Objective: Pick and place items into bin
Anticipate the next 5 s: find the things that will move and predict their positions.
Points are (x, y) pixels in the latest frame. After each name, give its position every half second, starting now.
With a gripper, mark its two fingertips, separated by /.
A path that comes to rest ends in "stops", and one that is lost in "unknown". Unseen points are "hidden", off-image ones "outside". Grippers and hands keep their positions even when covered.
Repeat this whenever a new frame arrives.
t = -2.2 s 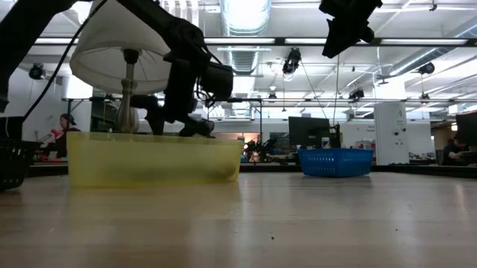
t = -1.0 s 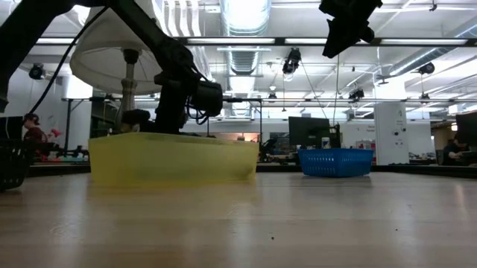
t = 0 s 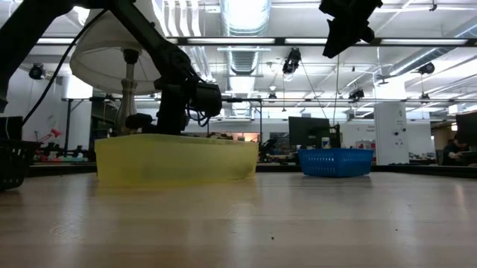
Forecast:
small white box: hidden hidden hidden hidden hidden (193, 118) (172, 101) (74, 67) (7, 81) (4, 113) hidden
robot's left gripper: (157, 159)/(172, 164) (155, 163)/(170, 168) (159, 164)/(166, 166) (162, 157)/(170, 159) (170, 144)/(178, 146) (188, 124)/(194, 125) (189, 99)/(194, 96) (82, 61)/(79, 47) outside outside outside

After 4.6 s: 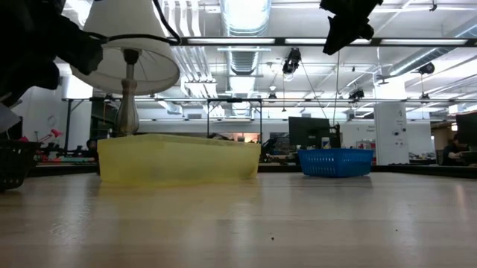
robot's left gripper: outside (4, 108)/outside (154, 54)/(162, 47) (179, 25)/(187, 18) (192, 40)/(200, 35) (231, 64)/(250, 65) (230, 80)/(251, 78) (217, 108)/(235, 105) (189, 126)/(205, 124) (182, 128)/(197, 127) (174, 130)/(197, 130)
robot's right gripper: (324, 54)/(326, 55) (324, 54)/(326, 55) (324, 54)/(326, 55) (323, 53)/(325, 54) (310, 45)/(312, 47) (310, 46)/(312, 47) (310, 46)/(312, 48) (312, 48)/(314, 49) stops

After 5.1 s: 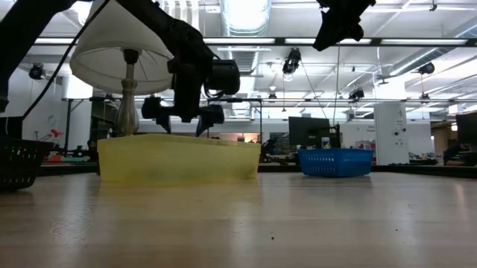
robot's left gripper: (172, 134)/(196, 133) (168, 144)/(190, 143) (164, 149)/(187, 148) (166, 155)/(189, 153) (167, 155)/(190, 152) (169, 156)/(191, 153) (170, 165)/(193, 162) (169, 164)/(191, 161) (172, 164)/(188, 162) (177, 164)/(187, 163) (188, 154)/(197, 152)

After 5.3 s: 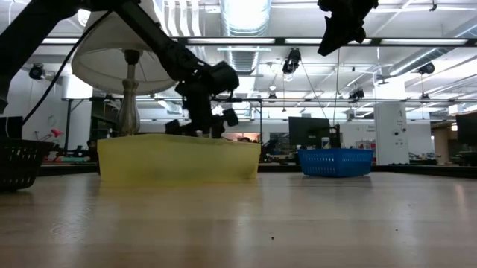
small dark item: hidden hidden hidden (212, 45) (98, 50) (6, 54) hidden hidden hidden hidden hidden
robot's left gripper: (203, 144)/(212, 141) (233, 119)/(242, 116) (256, 75)/(264, 71) (214, 39)/(218, 32) (91, 52)/(85, 41) outside outside outside (162, 103)/(161, 101) (240, 33)/(240, 33) (168, 18)/(168, 18)
robot's right gripper: (319, 55)/(321, 56) (319, 55)/(321, 56) (319, 55)/(320, 56) (319, 55)/(320, 56) (319, 55)/(320, 56) (319, 55)/(320, 55) (319, 55)/(320, 56) (319, 55)/(320, 56) (319, 55)/(321, 56) (322, 63)/(323, 64) (325, 86)/(327, 87)

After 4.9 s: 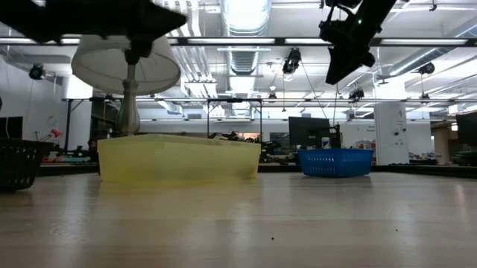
robot's left gripper: (185, 11)/(185, 11) (131, 42)/(131, 42) (120, 56)/(120, 56) (120, 57)/(120, 57) (120, 65)/(120, 65) (120, 72)/(120, 72) stops
robot's right gripper: (327, 83)/(329, 84) (297, 74)/(299, 76) (276, 22)/(276, 27) (356, 21)/(355, 23) (379, 43)/(379, 43) (376, 61)/(376, 61) stops

